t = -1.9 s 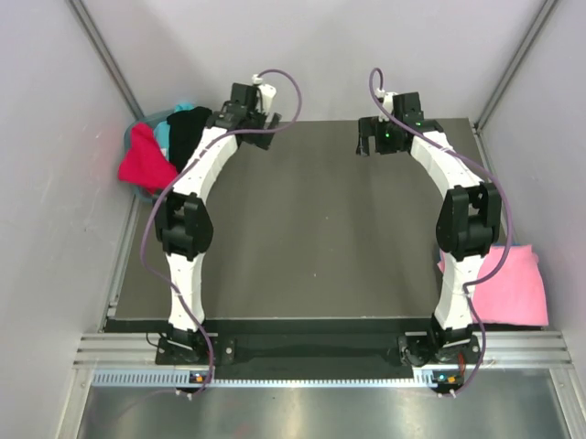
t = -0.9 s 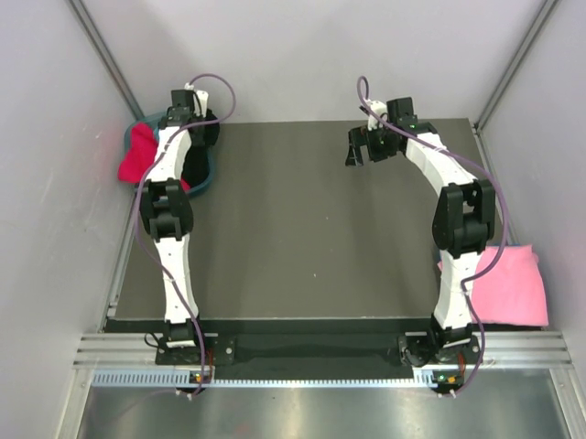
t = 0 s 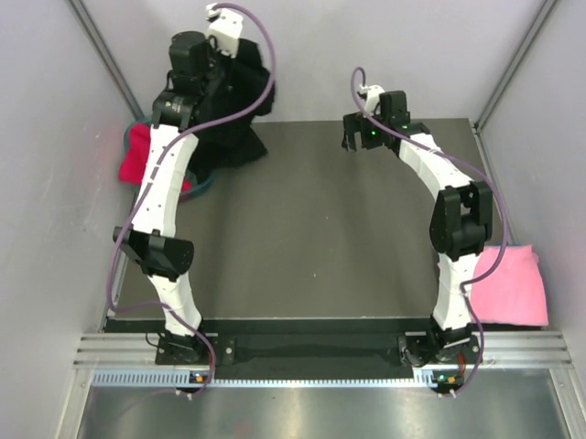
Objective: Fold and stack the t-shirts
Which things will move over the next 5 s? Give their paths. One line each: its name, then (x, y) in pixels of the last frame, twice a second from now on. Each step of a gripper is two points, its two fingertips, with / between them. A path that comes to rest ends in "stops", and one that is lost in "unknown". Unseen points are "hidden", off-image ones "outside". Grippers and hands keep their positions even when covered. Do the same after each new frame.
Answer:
black t-shirt: (229, 114) (279, 122) (314, 176) (320, 191) (320, 191) (320, 191) (320, 191) (323, 190) (329, 187) (334, 185) (332, 197)
robot's left gripper: (223, 64)/(223, 64) (296, 78)/(296, 78) (293, 123)/(307, 135) (243, 160)/(256, 164) (227, 167)/(240, 170) (221, 176)/(234, 178) (238, 169)/(251, 172) (237, 171)/(251, 174) (236, 178)/(249, 181) (245, 192)/(255, 194) (243, 181)/(243, 181)
robot's right gripper: (344, 145)/(370, 138) (380, 130)/(409, 128) (382, 134)/(411, 132) (376, 140)/(403, 134) (366, 146)/(393, 138) (361, 149)/(387, 141) (349, 225)/(355, 206) (349, 208)/(349, 207) (352, 126)/(352, 126) (351, 125)/(351, 125) (380, 141)/(380, 141)

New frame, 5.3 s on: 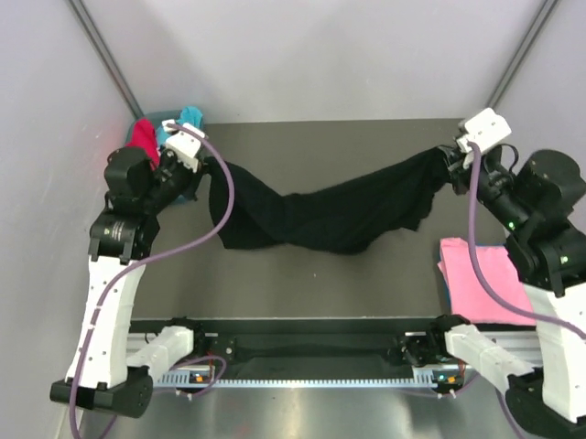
black t-shirt: (330, 207) (336, 212) (339, 211) (339, 211) (339, 211) (338, 210) (336, 203) (335, 201) stops
robot's left gripper: (211, 163)/(211, 163) (235, 136)/(247, 141) (235, 143)/(247, 148) (237, 168)/(249, 172) (232, 169)/(244, 173) (230, 170)/(242, 174) (232, 160)/(244, 163) (236, 154)/(245, 156) (230, 167)/(238, 169) (239, 172)/(241, 172) (236, 156)/(236, 156)
robot's right gripper: (440, 144)/(440, 144) (408, 124)/(420, 119) (386, 190)/(394, 176) (382, 281)/(378, 267) (378, 294)/(372, 281) (374, 284)/(374, 284) (387, 184)/(388, 184) (389, 171)/(389, 171) (387, 170)/(387, 170) (389, 166)/(389, 166) (419, 129)/(419, 129)

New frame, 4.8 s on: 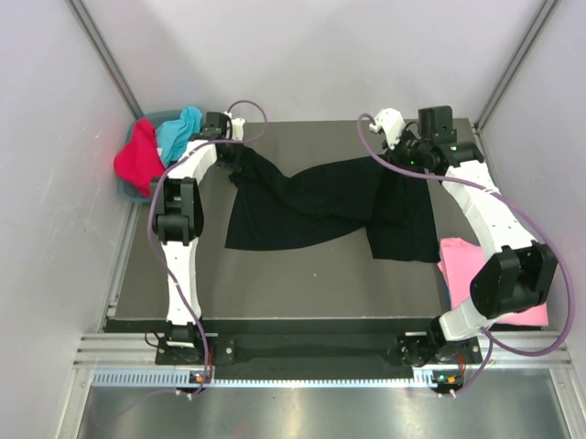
black t-shirt: (335, 199) (340, 192) (342, 188) (342, 189) (339, 177) (331, 160) (321, 152) (336, 179) (343, 205) (332, 207) (321, 219)
robot's left gripper: (240, 171)/(240, 171) (221, 136)/(231, 137) (233, 184)/(245, 183) (239, 175)/(245, 175) (237, 147)/(237, 147) (209, 97)/(209, 97) (171, 72)/(171, 72) (110, 84)/(110, 84) (67, 13)/(67, 13) (188, 74)/(188, 74) (235, 119)/(235, 119)
robot's right gripper: (393, 161)/(393, 161) (439, 115)/(439, 115) (443, 102)/(443, 102) (440, 105)/(440, 105) (454, 87)/(454, 87) (494, 68)/(494, 68) (526, 43)/(526, 43) outside outside (499, 54)/(499, 54) (439, 104)/(439, 104)

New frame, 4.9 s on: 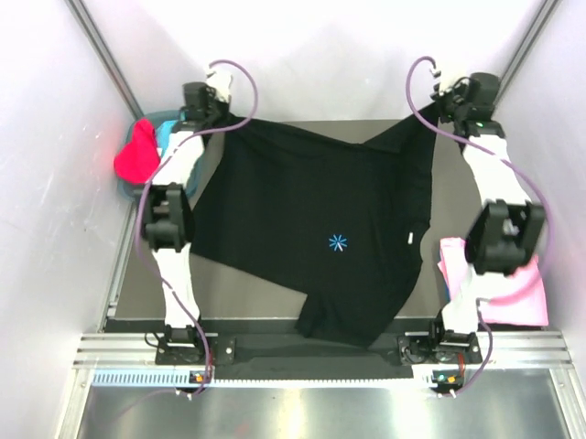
black t-shirt: (320, 219) (327, 214) (334, 198) (334, 201) (333, 201) (332, 204) (330, 208) (328, 214) stops
robot's left gripper: (229, 116)/(229, 116) (246, 109)/(246, 109) (243, 89)/(243, 89) (251, 108)/(251, 108) (254, 97)/(254, 97) (250, 108)/(250, 108) (240, 107)/(240, 107) (238, 119)/(238, 119) (238, 134)/(238, 134) (233, 152)/(233, 152) (219, 159)/(227, 162)
robot's right gripper: (441, 101)/(441, 101) (441, 98)/(441, 98) (448, 61)/(449, 61) (433, 106)/(433, 106) (440, 95)/(440, 95) (439, 112)/(440, 112) (446, 119)/(446, 119) (439, 151)/(439, 151) (425, 180)/(425, 180) (421, 186)/(421, 186) (413, 197)/(413, 197)

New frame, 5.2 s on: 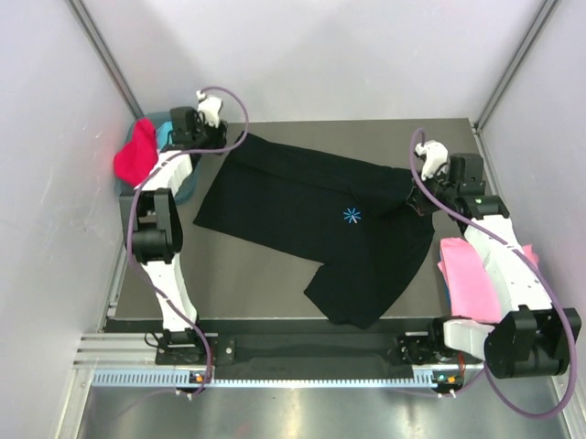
robot's left gripper: (212, 138)/(227, 143) (241, 144)/(252, 148) (239, 160)/(249, 164) (231, 168)/(240, 172) stops
robot's right gripper: (409, 200)/(409, 200) (402, 202)/(402, 202) (400, 189)/(400, 189) (404, 187)/(404, 187) (424, 194)/(431, 192) (372, 205)/(373, 202) (370, 213)/(372, 210) (372, 219)/(373, 216) (374, 218)/(374, 218) (362, 212)/(365, 207) (376, 218)/(380, 213)

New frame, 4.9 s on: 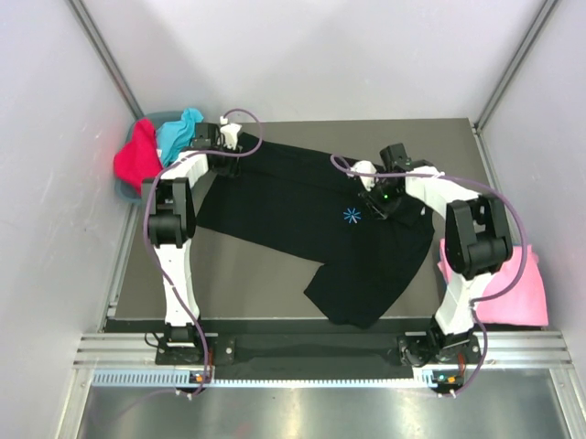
robot's right gripper: (376, 217)/(380, 212) (377, 213)/(379, 211) (374, 206)/(375, 205) (361, 221)/(361, 220) (356, 201)/(358, 196) (414, 211)/(418, 207) (416, 219)/(419, 215) (412, 219)/(416, 216) (412, 218)/(412, 218) (386, 231)/(388, 229) (376, 205)/(377, 203)

